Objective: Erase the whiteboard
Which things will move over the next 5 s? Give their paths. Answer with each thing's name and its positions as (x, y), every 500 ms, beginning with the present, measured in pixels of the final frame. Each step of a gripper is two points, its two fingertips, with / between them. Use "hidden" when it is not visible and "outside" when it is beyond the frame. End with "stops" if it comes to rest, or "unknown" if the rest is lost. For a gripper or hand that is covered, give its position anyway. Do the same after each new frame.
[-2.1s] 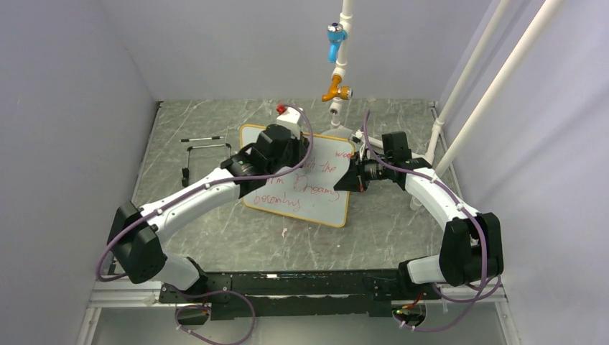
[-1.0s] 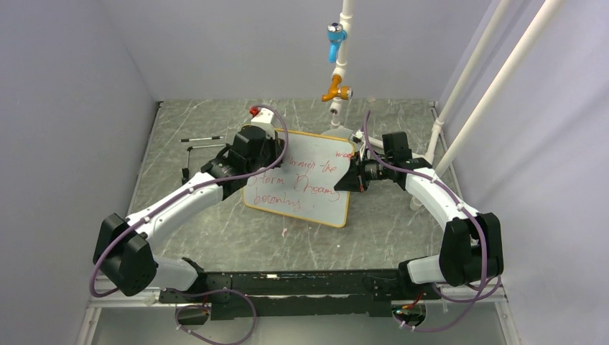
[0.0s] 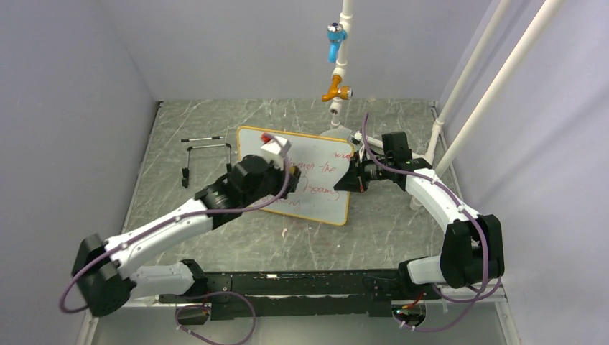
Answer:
yellow-framed whiteboard: (295, 175) (295, 175) (295, 175) (295, 175) (295, 175) (295, 175) (295, 175) (295, 175) (296, 172) (292, 172) (283, 174)
yellow and black eraser: (293, 172) hidden hidden hidden hidden hidden (285, 229) stops
robot's left gripper: (296, 178)/(296, 178) (269, 217)/(269, 217) (265, 222)/(268, 222) (266, 221)/(276, 223) (268, 222)/(280, 225) (275, 225)/(288, 230) (276, 220)/(290, 225) (231, 178)/(251, 179) (226, 143)/(237, 151) (237, 152)/(242, 163) (229, 89)/(241, 117)

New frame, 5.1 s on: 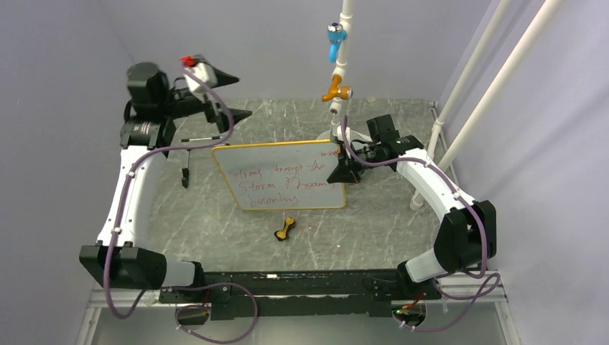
yellow-framed whiteboard: (282, 174) (280, 174) (276, 173) (266, 165) (269, 162) (268, 164) (266, 163) (266, 163) (270, 163) (286, 195) (284, 209)
yellow and black eraser: (285, 229) (285, 229) (285, 229) (285, 229) (285, 229) hidden hidden hidden (296, 221) (323, 159) hidden
robot's left gripper: (238, 82)/(250, 112) (272, 139)/(275, 159) (272, 161)/(272, 161) (261, 156)/(261, 156) (263, 157)/(263, 157) (258, 163)/(258, 164) (257, 162)/(257, 162) (257, 161)/(257, 161) (259, 162)/(259, 162) (275, 180)/(275, 180) (275, 185)/(275, 185)
robot's right gripper: (327, 181)/(327, 180) (326, 180)/(326, 179) (323, 174)/(323, 173) (338, 163)/(343, 141) (329, 230)/(314, 202) (306, 247)/(291, 228) (289, 243)/(280, 230) (289, 241)/(282, 230) (294, 231)/(293, 230) (321, 159)/(321, 158) (298, 161)/(298, 160)

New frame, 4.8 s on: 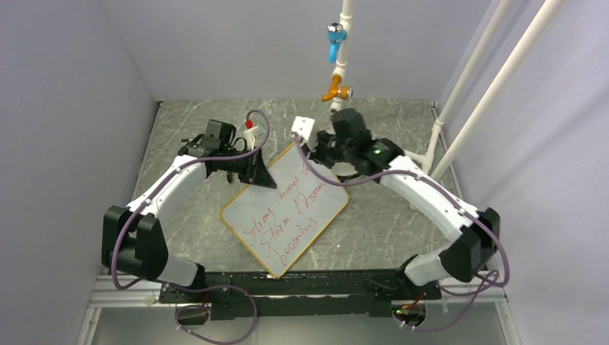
yellow-framed whiteboard: (285, 210) (284, 209) (283, 210) (284, 208) (284, 206) (284, 205) (284, 205) (285, 206) (285, 205) (288, 201) (290, 198)
robot's right gripper: (307, 155)/(307, 154) (308, 147)/(309, 146) (301, 166)/(301, 165) (304, 158)/(305, 157) (310, 150)/(311, 149) (310, 150)/(311, 150) (304, 156)/(304, 155) (307, 156)/(308, 155) (285, 202)/(285, 201) (256, 233)/(256, 232) (263, 216)/(263, 215)

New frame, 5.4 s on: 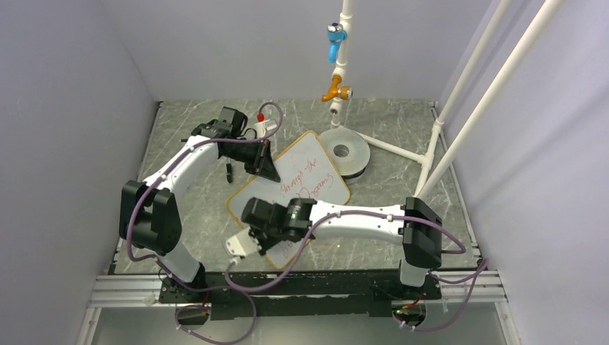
robot's right gripper: (267, 232)/(266, 231) (265, 232)/(264, 231) (251, 222)/(250, 221) (260, 239)/(260, 238) (244, 217)/(244, 216) (255, 242)/(255, 241) (248, 220)/(247, 219) (262, 225)/(262, 224) (253, 220)/(253, 219) (259, 214)/(259, 213) (259, 228)/(259, 227)

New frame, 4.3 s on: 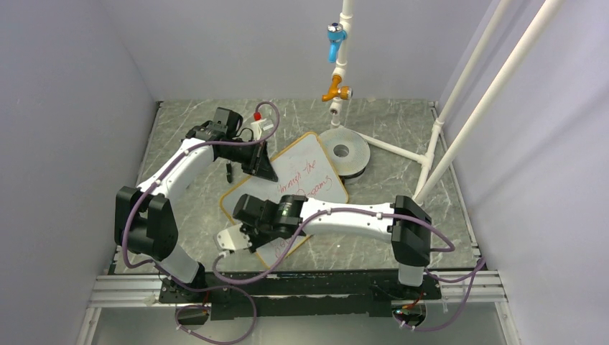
robot's right gripper: (260, 231)/(259, 230) (262, 215)/(261, 214) (267, 210)/(267, 208) (264, 226)/(264, 225) (264, 225)/(264, 224) (269, 216)/(269, 215) (271, 217)/(271, 215) (267, 230)/(266, 229) (269, 232)/(268, 231) (280, 214)/(279, 213) (281, 207)/(281, 206)

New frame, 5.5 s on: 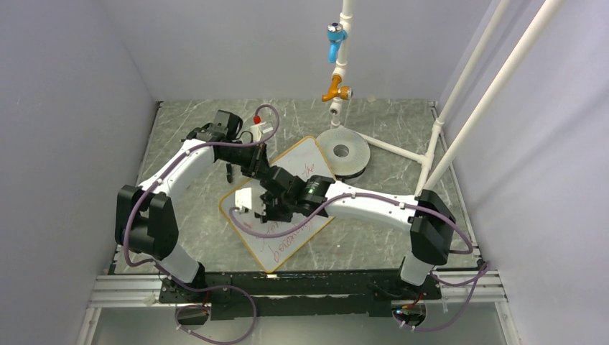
yellow and black eraser: hidden hidden hidden hidden hidden hidden hidden hidden (306, 189) (298, 201) (302, 195)
robot's right gripper: (270, 215)/(270, 214) (268, 214)/(268, 213) (268, 206)/(268, 205) (254, 226)/(254, 225) (295, 185)/(295, 183) (280, 206)/(280, 205) (289, 189)/(289, 188) (302, 185)/(303, 184) (296, 199)/(296, 198) (292, 207)/(292, 206) (310, 184)/(310, 182)

